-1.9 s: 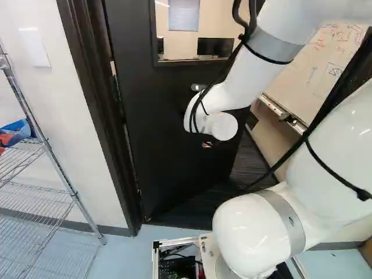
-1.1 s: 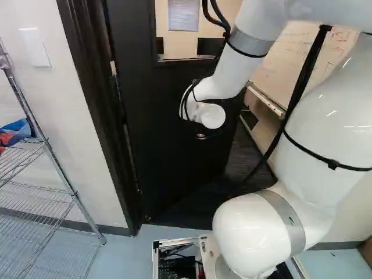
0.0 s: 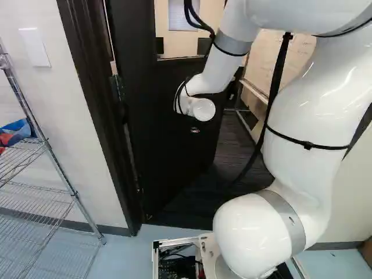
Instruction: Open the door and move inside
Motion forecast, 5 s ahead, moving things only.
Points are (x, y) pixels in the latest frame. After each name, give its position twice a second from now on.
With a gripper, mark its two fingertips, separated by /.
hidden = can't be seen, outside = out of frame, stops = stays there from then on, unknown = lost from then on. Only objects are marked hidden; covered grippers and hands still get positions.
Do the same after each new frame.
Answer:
dark door with window: (173, 93) (170, 92) (166, 91) (161, 90) (156, 89) (150, 88) (144, 88) (139, 88) (134, 89) (130, 90) (130, 90)
robot's right gripper: (183, 103)/(204, 108) (180, 102)/(200, 107) (175, 101)/(196, 105) (170, 100)/(191, 103) (165, 99)/(185, 101) (159, 98)/(179, 99) (154, 97)/(173, 97) (148, 97)/(168, 96) (144, 96)/(163, 95) (141, 96)/(160, 94) (146, 95)/(164, 94)

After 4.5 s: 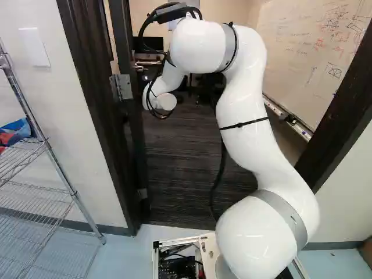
robot's right gripper: (141, 96)/(160, 94) (146, 95)/(164, 94) (152, 96)/(171, 95) (157, 99)/(177, 97) (162, 101)/(182, 99) (167, 104)/(187, 102) (172, 107)/(194, 104) (174, 108)/(196, 105) (178, 111)/(200, 109) (185, 117)/(208, 115) (190, 123)/(215, 122)

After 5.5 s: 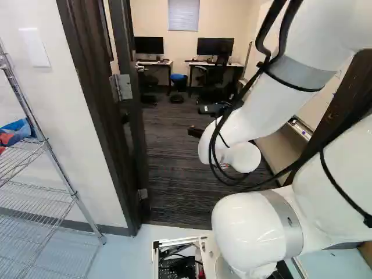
dark door with window: (129, 91) (129, 91) (126, 96) (112, 107) (87, 116) (66, 127) (54, 141) (48, 151) (43, 156) (38, 169) (35, 191)

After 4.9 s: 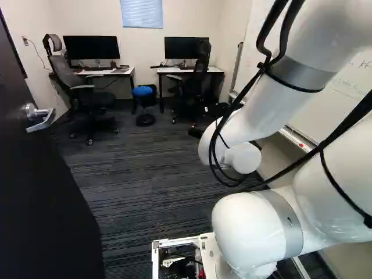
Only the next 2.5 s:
dark door with window: (35, 186) (33, 212) (29, 239) (19, 262) (10, 272) hidden

